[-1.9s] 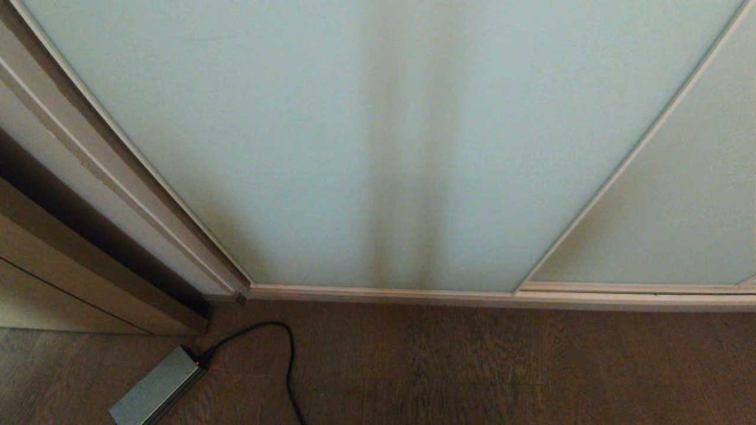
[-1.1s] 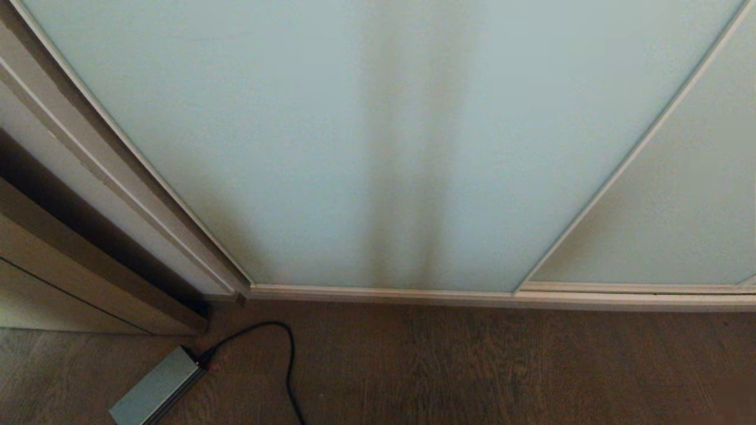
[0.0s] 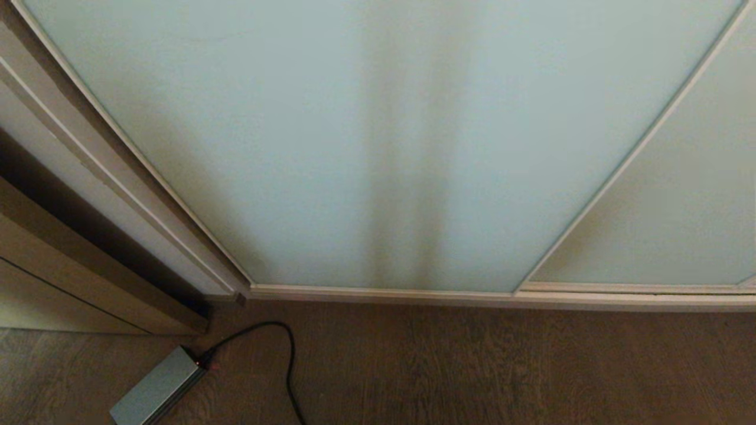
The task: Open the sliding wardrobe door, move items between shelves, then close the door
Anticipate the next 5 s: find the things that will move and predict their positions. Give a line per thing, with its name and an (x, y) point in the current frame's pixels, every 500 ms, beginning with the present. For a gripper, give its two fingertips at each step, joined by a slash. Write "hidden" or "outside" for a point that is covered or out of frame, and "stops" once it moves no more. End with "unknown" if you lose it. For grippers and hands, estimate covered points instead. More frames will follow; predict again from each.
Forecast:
frosted glass sliding door: (382, 123) (382, 123) (382, 123) (382, 123) (384, 123) (392, 123) (419, 124) (447, 127) (474, 129) (500, 132) (513, 134)
black robot gripper: outside outside outside outside outside outside (99, 4)/(94, 0) (134, 18)/(130, 14) (174, 35)/(170, 29) (215, 51)/(212, 44) (271, 51)/(267, 44)

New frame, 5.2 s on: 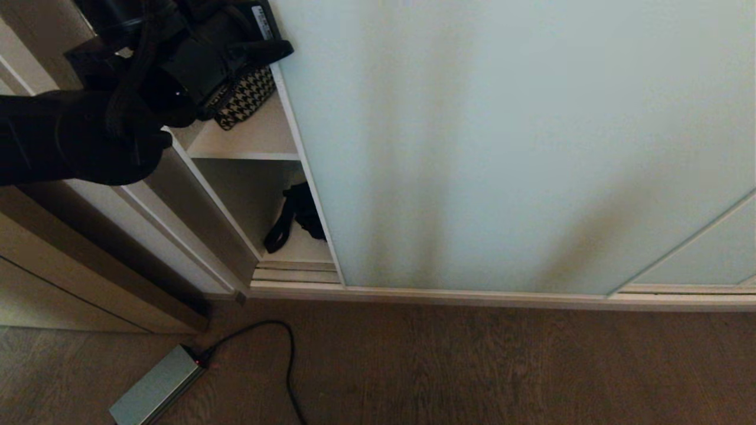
frosted glass sliding door: (519, 135) (547, 140) (579, 145) (612, 154) (636, 165) (660, 176) (675, 188) (680, 197) stops
black robot gripper: (293, 51)/(289, 44) (347, 63)/(344, 56) (400, 81)/(397, 76) (315, 84)/(312, 78) outside outside outside outside outside outside outside

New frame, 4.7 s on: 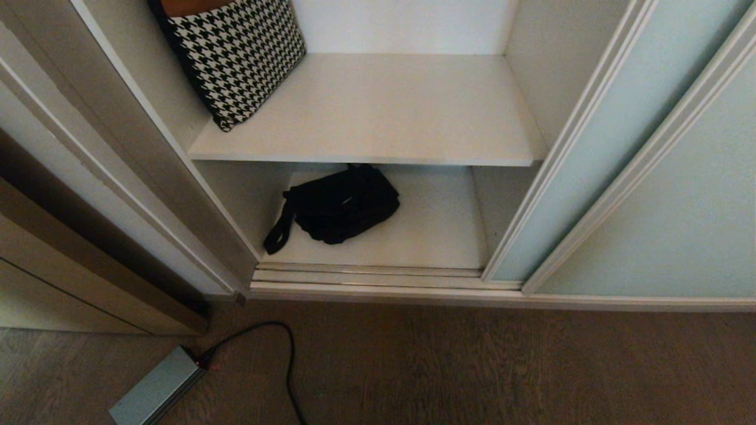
frosted glass sliding door: (683, 202) (683, 201) (685, 203) (688, 204) (692, 204) (695, 201) (698, 196) stops
black shoulder bag: (338, 205) (336, 195) (332, 174) (327, 148) (321, 119) (312, 87) (307, 68) stops
black robot gripper: outside outside outside outside outside outside outside outside outside (153, 301)/(149, 314) (217, 208)/(211, 216)

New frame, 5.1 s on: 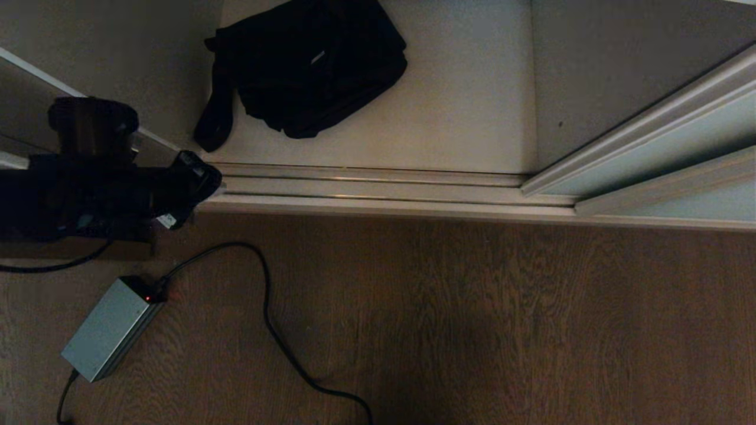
frosted glass sliding door: (698, 195) (698, 195) (698, 195) (698, 195) (698, 195) (698, 199) (692, 230) stops
black shoulder bag: (306, 66) (306, 66) (306, 66) (306, 66) (306, 66) (306, 69) (307, 92) stops
black robot gripper: (227, 185)/(221, 194) (261, 144)/(245, 171) (273, 113)/(259, 148) (284, 112)/(271, 144) (290, 106)/(279, 138) (298, 115)/(286, 143) (298, 116)/(286, 144) (298, 123)/(291, 139) (296, 130)/(293, 136) (293, 133)/(292, 138) (292, 136)/(290, 141)

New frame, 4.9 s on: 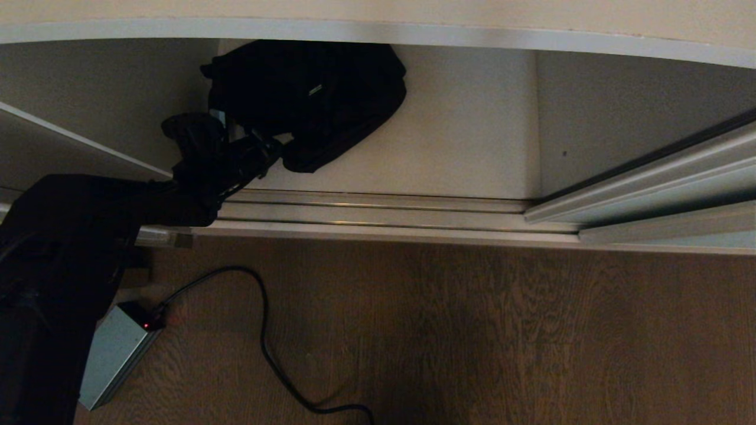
frosted glass sliding door: (692, 230) (695, 208) (697, 185) stops
black shoulder bag: (305, 97) (303, 93) (301, 89) (307, 99) (285, 122) (249, 150) (213, 179) (176, 216) (140, 255) (103, 295) (98, 302)
black robot gripper: (292, 136)/(291, 141) (291, 136)/(290, 141) (291, 136)/(289, 141) (295, 143)/(293, 148) (271, 149)/(269, 155) (233, 154)/(232, 161) (194, 159)/(195, 168) outside outside outside outside

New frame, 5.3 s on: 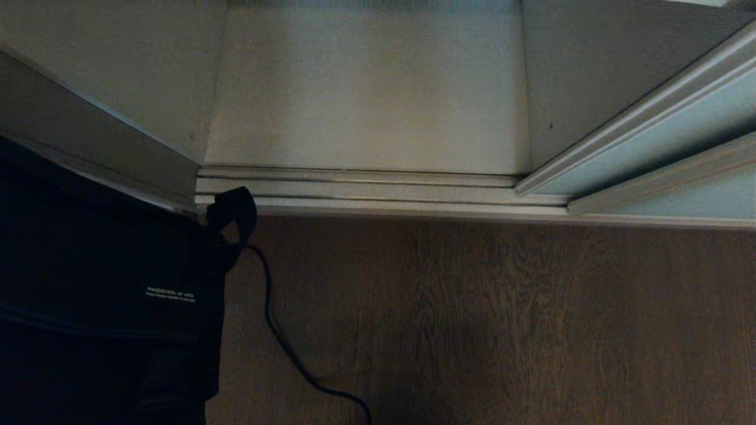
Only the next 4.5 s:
frosted glass sliding door: (696, 188) (692, 195) (688, 197) (685, 196) (682, 194) (680, 191) (679, 191) (681, 209) (686, 262) (690, 303)
black shoulder bag: (97, 305) (99, 307) (100, 311) (99, 317) (98, 326) (96, 335) (97, 335) (100, 331) (100, 331) (96, 319)

